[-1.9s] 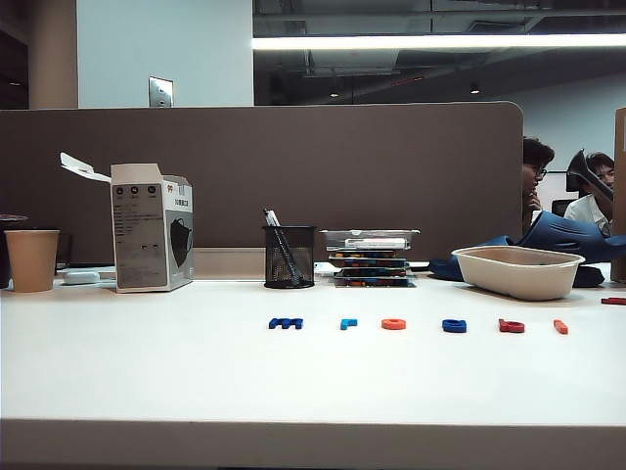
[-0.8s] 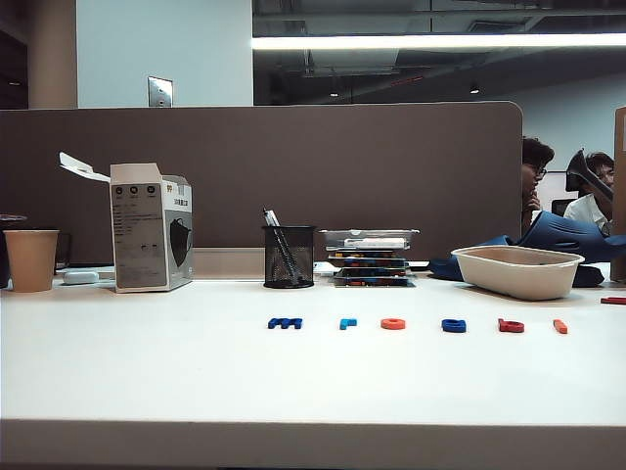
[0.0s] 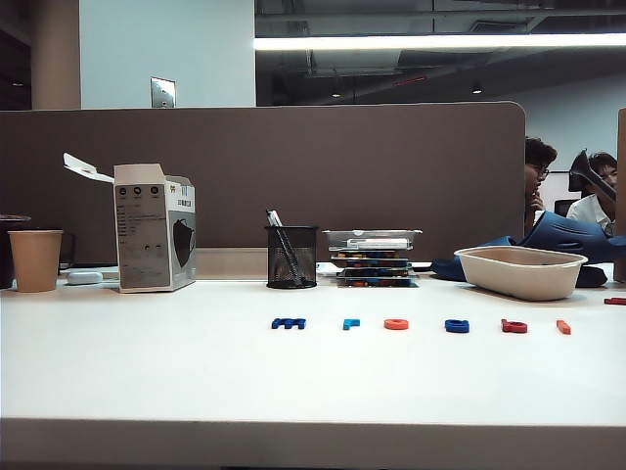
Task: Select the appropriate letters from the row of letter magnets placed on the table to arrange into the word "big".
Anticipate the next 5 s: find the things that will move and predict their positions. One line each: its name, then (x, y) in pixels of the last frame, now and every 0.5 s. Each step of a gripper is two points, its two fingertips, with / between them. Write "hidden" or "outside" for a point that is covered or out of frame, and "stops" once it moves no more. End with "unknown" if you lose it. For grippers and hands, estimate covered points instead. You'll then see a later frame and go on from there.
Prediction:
robot's right gripper: outside outside outside outside outside outside outside (600, 67)/(604, 69) (496, 212)/(519, 217) (487, 291)/(541, 298) (483, 307)/(532, 313)

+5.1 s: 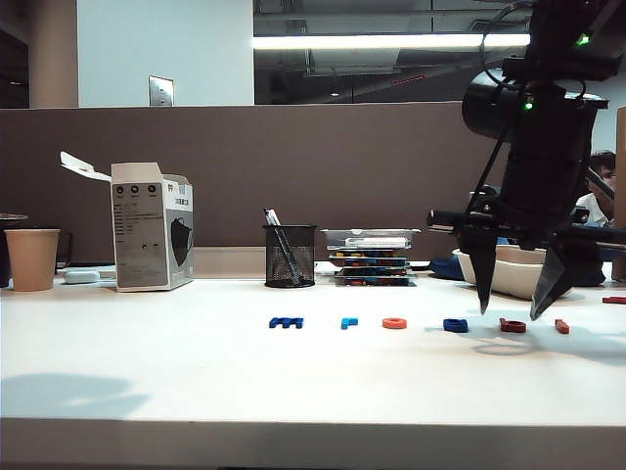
red letter b magnet: (512, 326) (512, 326) (512, 326) (515, 326) (515, 326) (515, 326) (520, 323) (478, 328) (423, 333) (368, 337) (364, 354)
robot's right gripper: (483, 308)/(533, 315) (485, 319)/(535, 327) (492, 325)/(537, 330) (500, 327)/(531, 330) (503, 327)/(528, 330) (502, 328)/(527, 330) (521, 329)/(549, 332) (468, 325)/(496, 329) (398, 326)/(427, 332) (342, 331)/(370, 339) (355, 354)/(385, 360)

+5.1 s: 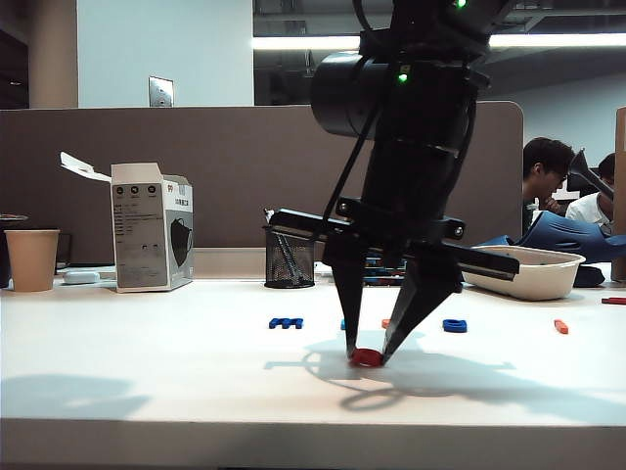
red letter b magnet: (366, 357) (343, 356) stops
orange letter i magnet: (560, 326) (560, 326) (560, 326) (560, 326) (560, 326) (560, 326) (555, 327) (566, 332) (490, 293) (426, 329) (401, 359)
robot's right gripper: (355, 356)/(385, 362) (340, 351)/(391, 363) (358, 292)/(407, 305) (488, 291)/(539, 294) (543, 302)/(590, 304) (534, 328)/(579, 331) (551, 333)/(570, 334) (557, 332)/(563, 332) (485, 291)/(491, 291) (420, 321)/(426, 322) (392, 357)/(415, 360)

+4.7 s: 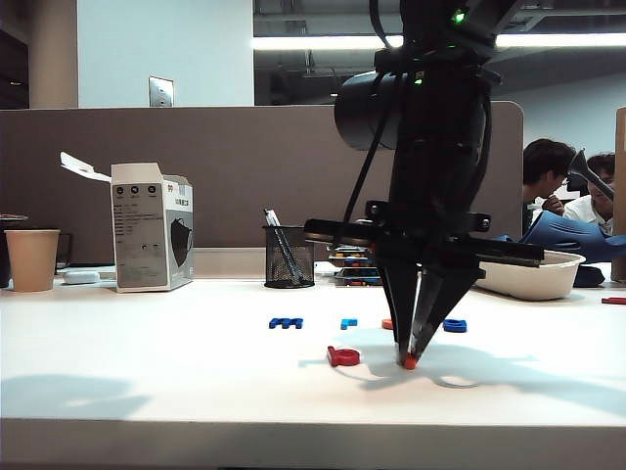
orange letter i magnet: (408, 360) (395, 358) stops
blue letter g magnet: (454, 325) (454, 325) (454, 325) (454, 325) (454, 325) (454, 325) (454, 325) (451, 325) (454, 326) (473, 334) (467, 306)
robot's right gripper: (404, 358)/(410, 359) (391, 357)/(416, 360) (392, 354)/(419, 357) (367, 308)/(396, 313) (424, 275)/(463, 278) (435, 309)/(472, 312) (435, 321)/(470, 324) (438, 322)/(461, 323) (444, 323)/(465, 324) (461, 332)/(484, 333) (451, 301)/(475, 301)

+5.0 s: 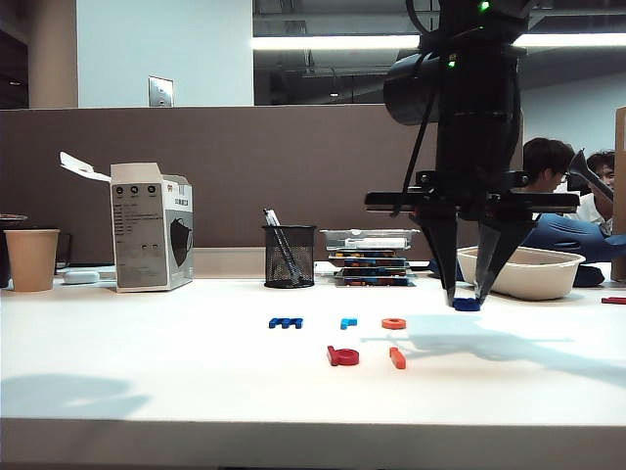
blue letter g magnet: (467, 305) (470, 334) (473, 358) (478, 360) (466, 359) stops
robot's right gripper: (450, 301)/(474, 301) (438, 332)/(463, 332) (456, 356)/(482, 355) (464, 360)/(493, 358) (440, 357)/(493, 355) (431, 328)/(480, 329) (458, 232)/(466, 232) (553, 89)/(556, 89) outside outside outside

